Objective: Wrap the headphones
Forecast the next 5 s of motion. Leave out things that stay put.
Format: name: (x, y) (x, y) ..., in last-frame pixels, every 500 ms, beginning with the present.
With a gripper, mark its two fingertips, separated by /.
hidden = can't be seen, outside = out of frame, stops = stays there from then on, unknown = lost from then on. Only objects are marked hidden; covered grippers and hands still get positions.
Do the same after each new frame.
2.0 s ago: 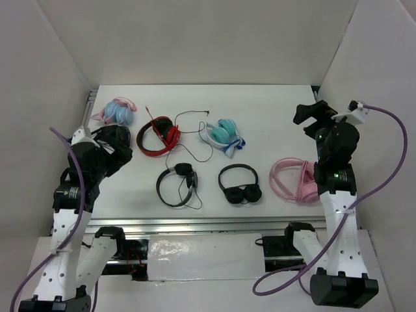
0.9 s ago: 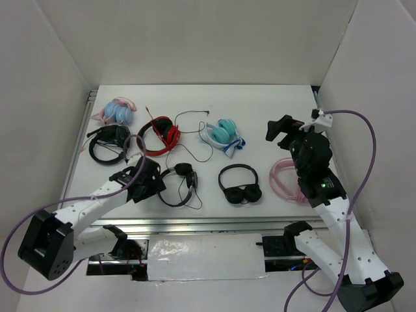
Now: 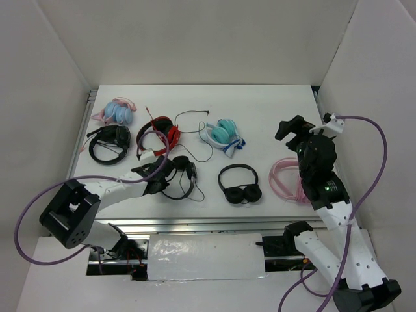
black and silver wired headphones: (177, 177) (177, 143) (161, 80) (161, 38) (155, 27) (143, 21) (145, 28) (180, 75) (194, 113) (203, 142) (216, 178)
robot's left gripper: (159, 185)/(159, 185) (155, 152)/(155, 152) (130, 80)/(130, 80) (125, 32)/(125, 32) (116, 16)/(116, 16) (102, 14)/(102, 14) (113, 24)/(113, 24) (149, 79)/(149, 79) (172, 103)/(172, 103) (186, 131)/(186, 131) (202, 160)/(202, 160)
robot's right gripper: (283, 122)/(304, 132) (276, 121)/(298, 127) (243, 130)/(263, 119) (211, 149)/(222, 132) (178, 132)/(190, 119) (158, 129)/(161, 126) (200, 157)/(200, 157) (232, 141)/(232, 141) (232, 117)/(232, 117) (242, 73)/(242, 73) (256, 48)/(256, 48)

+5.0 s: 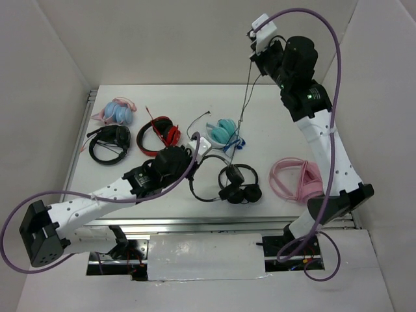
black and silver wired headphones: (216, 179) (220, 185) (199, 146) (166, 83) (173, 103) (202, 147) (212, 166) (213, 154) (206, 121) (188, 81) (141, 53)
robot's left gripper: (202, 160)/(202, 160) (204, 164)/(204, 164) (179, 130)/(179, 130) (140, 83)/(140, 83) (150, 100)/(150, 100) (189, 147)/(189, 147) (194, 150)/(194, 150) (192, 138)/(192, 138) (179, 103)/(179, 103) (153, 69)/(153, 69) (115, 55)/(115, 55)
robot's right gripper: (256, 48)/(256, 48) (256, 74)/(256, 74) (226, 122)/(226, 122) (216, 153)/(216, 153) (225, 137)/(225, 137) (220, 120)/(220, 120) (219, 124)/(219, 124) (211, 136)/(212, 127) (185, 143)/(186, 133) (181, 153)/(181, 153) (204, 175)/(204, 175)

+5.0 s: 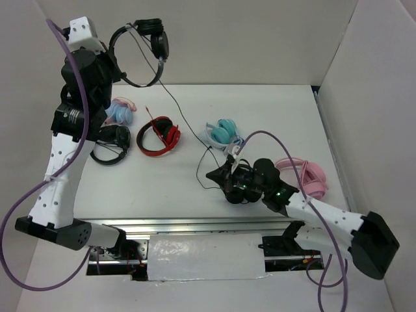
black and silver wired headphones: (139, 52) (129, 74) (146, 108) (184, 150) (206, 173) (199, 161) (190, 135) (167, 79) (149, 90) (174, 134) (206, 184)
robot's left gripper: (113, 56)/(113, 56) (107, 82)/(107, 82) (120, 108)/(120, 108) (166, 147)/(166, 147) (197, 167)/(197, 167) (180, 154)/(180, 154) (161, 115)/(161, 115) (133, 73)/(133, 73) (126, 94)/(126, 94) (159, 134)/(159, 134) (195, 174)/(195, 174)
robot's right gripper: (206, 174)/(206, 174) (238, 154)/(238, 154) (255, 124)/(255, 124) (251, 72)/(251, 72) (235, 62)/(235, 62) (238, 98)/(238, 98) (214, 119)/(214, 119) (201, 159)/(201, 159) (228, 146)/(228, 146) (220, 120)/(220, 120) (213, 119)/(213, 119)

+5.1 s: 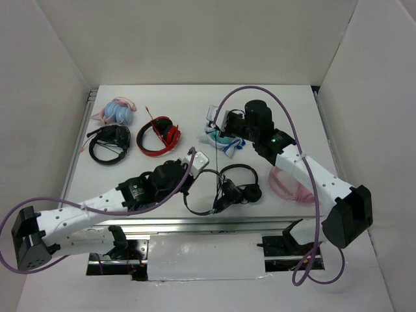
black and silver wired headphones: (212, 192) (206, 183) (206, 149) (204, 117) (175, 101) (182, 135) (194, 175) (202, 187) (202, 188) (202, 187) (199, 184)
robot's left gripper: (196, 174)/(196, 174) (189, 167)/(189, 167) (183, 119)/(183, 119) (176, 101)/(176, 101) (146, 94)/(146, 94) (159, 130)/(159, 130) (178, 164)/(178, 164) (186, 174)/(186, 174) (188, 174)/(188, 174) (187, 171)/(187, 171) (184, 168)/(184, 168)
robot's right gripper: (214, 120)/(214, 120) (223, 125)/(223, 125) (206, 133)/(207, 132) (196, 137)/(196, 137) (208, 152)/(208, 152) (204, 155)/(204, 155) (210, 159)/(210, 159) (212, 161)/(213, 160) (212, 162)/(212, 160) (211, 167)/(212, 164) (211, 163)/(212, 156)

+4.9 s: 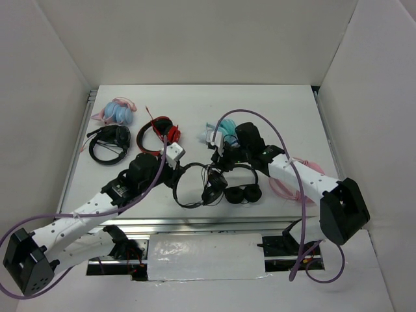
black and silver wired headphones: (200, 185) (199, 181) (197, 178) (195, 175) (193, 174) (190, 174) (188, 173) (192, 172) (198, 186) (198, 159) (199, 138)
robot's left gripper: (185, 169)/(185, 169) (183, 166)/(183, 166) (179, 166)/(179, 166) (174, 162)/(174, 162) (172, 165)/(172, 165) (170, 166)/(170, 166) (168, 164)/(168, 164) (173, 163)/(173, 163) (180, 174)/(180, 174) (176, 157)/(176, 157) (177, 125)/(177, 125)
robot's right gripper: (210, 166)/(211, 159) (211, 151)/(214, 144) (212, 128)/(227, 112) (211, 174)/(213, 149) (201, 184)/(198, 177) (206, 183)/(202, 173) (201, 178)/(201, 178) (202, 157)/(202, 157) (220, 110)/(220, 110) (225, 132)/(225, 132) (212, 138)/(217, 133)

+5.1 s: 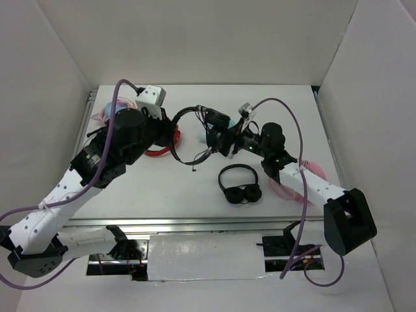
black and silver wired headphones: (199, 134) (197, 128) (194, 123) (184, 117) (177, 121) (180, 148) (178, 173) (184, 180) (186, 179) (188, 176) (188, 175)
robot's left gripper: (175, 123)/(175, 123) (172, 117)/(172, 117) (169, 111)/(169, 111) (157, 112)/(157, 112) (150, 115)/(150, 115) (158, 143)/(158, 143) (159, 167)/(159, 167) (167, 175)/(167, 175) (169, 175)/(169, 175) (164, 175)/(172, 176) (156, 171)/(176, 172)
robot's right gripper: (209, 142)/(217, 134) (194, 148)/(203, 131) (186, 131)/(186, 131) (210, 139)/(210, 139) (212, 160)/(212, 160) (196, 161)/(196, 161) (187, 172)/(187, 172) (189, 175)/(189, 175) (186, 176)/(191, 174) stops

